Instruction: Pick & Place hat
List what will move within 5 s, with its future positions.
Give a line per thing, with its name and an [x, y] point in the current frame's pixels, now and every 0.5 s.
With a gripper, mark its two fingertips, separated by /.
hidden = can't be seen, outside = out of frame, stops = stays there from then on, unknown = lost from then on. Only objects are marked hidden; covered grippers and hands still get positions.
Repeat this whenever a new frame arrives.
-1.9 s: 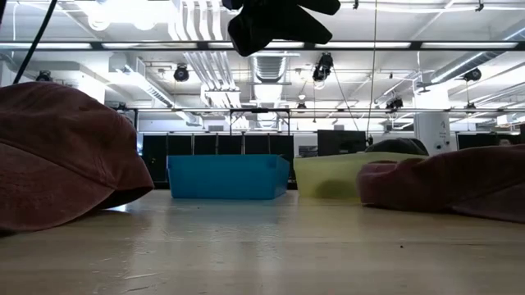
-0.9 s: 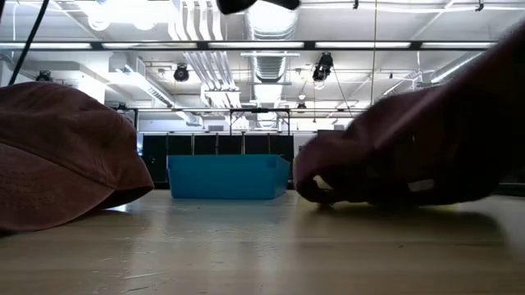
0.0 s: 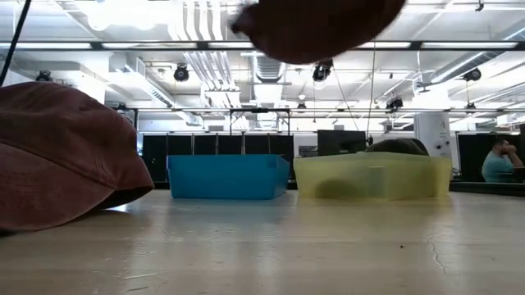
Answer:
red baseball cap: [322, 25] [269, 29] [248, 27] [262, 29] [296, 42] [299, 25] [282, 30] [265, 38] [251, 42] [236, 47] [221, 51]
robot's left gripper: outside outside outside [302, 2]/outside outside [204, 31]/[211, 14] outside [284, 45]/[300, 33] [275, 35]/[289, 22] [210, 48]/[210, 38] [205, 56]/[204, 53]
robot's right gripper: outside outside outside outside outside outside outside outside outside [324, 16]/[324, 16] [319, 6]/[320, 7]

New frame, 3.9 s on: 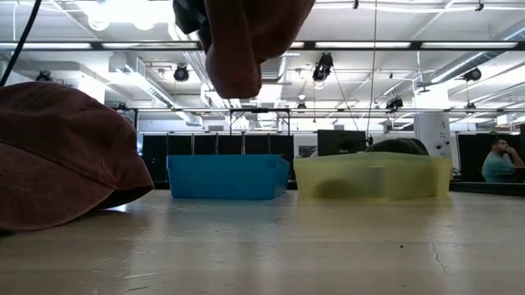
red baseball cap: [254, 41] [239, 46] [224, 50] [215, 55] [234, 59] [252, 63] [260, 90] [256, 131] [245, 118] [225, 69] [206, 25]
robot's left gripper: [274, 40]/[286, 28] [226, 44]/[229, 31] [192, 59]/[189, 52] [224, 47]/[225, 43] [169, 9]/[166, 0] outside outside outside outside [123, 26]/[129, 19] [176, 9]/outside
robot's right gripper: outside [321, 3]/[321, 4] [318, 12]/[318, 13] outside [297, 15]/[297, 16] [284, 5]/[284, 6] [286, 74]/[286, 74] [263, 120]/[263, 120] [258, 102]/[259, 101] outside outside

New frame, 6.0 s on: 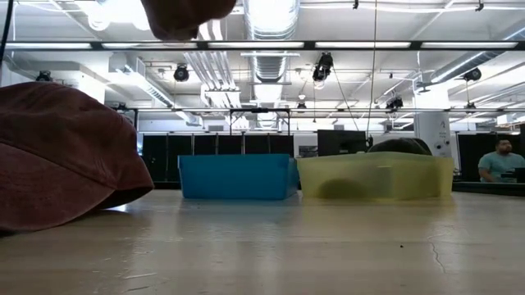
red baseball cap: [185, 16] [179, 16] [234, 44] [259, 83] [267, 115] [276, 122] [269, 131] [258, 141] [242, 145] [218, 139] [214, 140]
blue plastic bin: [238, 176] [238, 176] [238, 176] [238, 176] [244, 176] [255, 176] [248, 176] [238, 176] [225, 176] [210, 176] [207, 176]
yellow plastic bin: [376, 176] [376, 176] [376, 176] [376, 176] [380, 176] [387, 176] stops
robot's left gripper: outside outside outside outside [123, 22]/[127, 16] [131, 16]/[137, 12] [137, 11]/[144, 5] [141, 13]/[149, 5] [124, 42]/[131, 35] [116, 57]/[123, 51] [111, 58]/[116, 51]
robot's right gripper: outside outside outside [278, 66]/[278, 66] [273, 131]/[273, 130] [281, 103]/[281, 103] [288, 110]/[288, 110] [261, 125]/[261, 125] [241, 118]/[241, 117] [225, 100]/[225, 100] [218, 125]/[218, 124]

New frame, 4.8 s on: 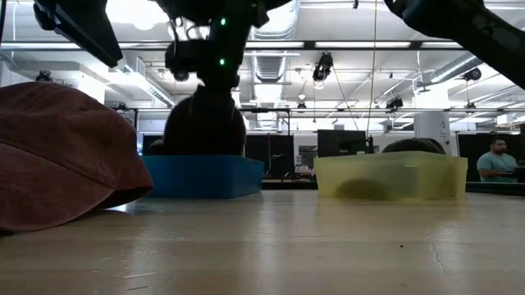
red baseball cap: [203, 135] [236, 149] [247, 153] [242, 163] [239, 171] [240, 172] stops
blue plastic bin: [199, 176] [223, 176] [235, 176] [235, 176] [235, 176] [238, 176] [240, 176] stops
robot's left gripper: [113, 57]/[119, 51] [114, 58]/[119, 52] [132, 37]/[139, 27] [142, 5]/outside [144, 4]/outside [146, 8]/outside [96, 41]/[92, 24] [103, 73]/[95, 55] [98, 95]/[99, 72] [79, 126]/[77, 106] [81, 110]/[80, 85]
robot's right gripper: [210, 112]/[210, 111] [241, 126]/[241, 126] [250, 139]/[250, 139] [237, 152]/[238, 148] [230, 122]/[230, 120] [241, 164]/[242, 160] [241, 125]/[243, 124] [294, 80]/[290, 92] [329, 91]/[325, 107] [321, 90]/[319, 106] [319, 90]/[318, 107]

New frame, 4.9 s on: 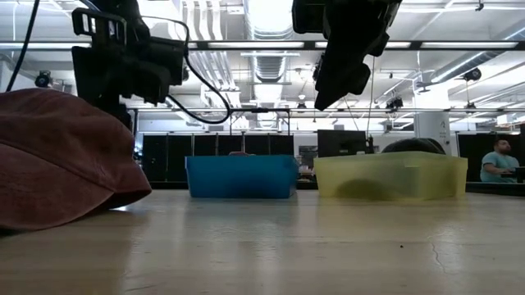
red baseball cap: [65, 159] [68, 151] [69, 142] [78, 125] [135, 89] [228, 102] [251, 130] [258, 145] [257, 148] stops
robot's left gripper: [87, 120]/[85, 98] [48, 99]/[51, 70] [74, 73]/[75, 39] [55, 54]/[55, 52] outside [240, 47]/[240, 47] [263, 84]/[263, 84] [252, 114]/[251, 113] [242, 110]/[243, 108] [218, 91]/[219, 88] [225, 138]/[227, 138]
robot's right gripper: [319, 90]/[318, 107] [319, 91]/[317, 107] [317, 93]/[318, 109] [323, 90]/[322, 105] [354, 51]/[352, 63] [363, 37]/[363, 46] [375, 38]/[375, 45] [381, 51]/[380, 58] [347, 72]/[348, 80] [300, 116]/[303, 117] [283, 152]/[287, 152]

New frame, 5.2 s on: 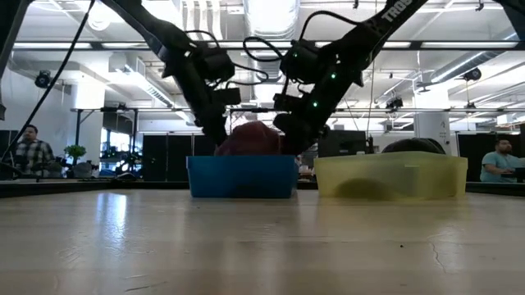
dark gray baseball cap: hidden hidden hidden hidden hidden hidden hidden [34, 123] [74, 122] [122, 122] [152, 121]
robot's left gripper: [227, 146]/[229, 146] [227, 138]/[228, 140] [210, 79]/[212, 75] [144, 48]/[140, 31] [2, 41]/outside outside outside outside outside [146, 151]/[146, 150] outside
robot's right gripper: [281, 161]/[284, 160] [288, 152]/[290, 151] [300, 123]/[302, 123] [308, 94]/[310, 98] [319, 76]/[320, 85] [322, 91]/[326, 110] [348, 73]/[353, 97] [365, 47]/[365, 76] [346, 1]/[349, 23] [349, 57]/[355, 74] [336, 48]/[342, 67]

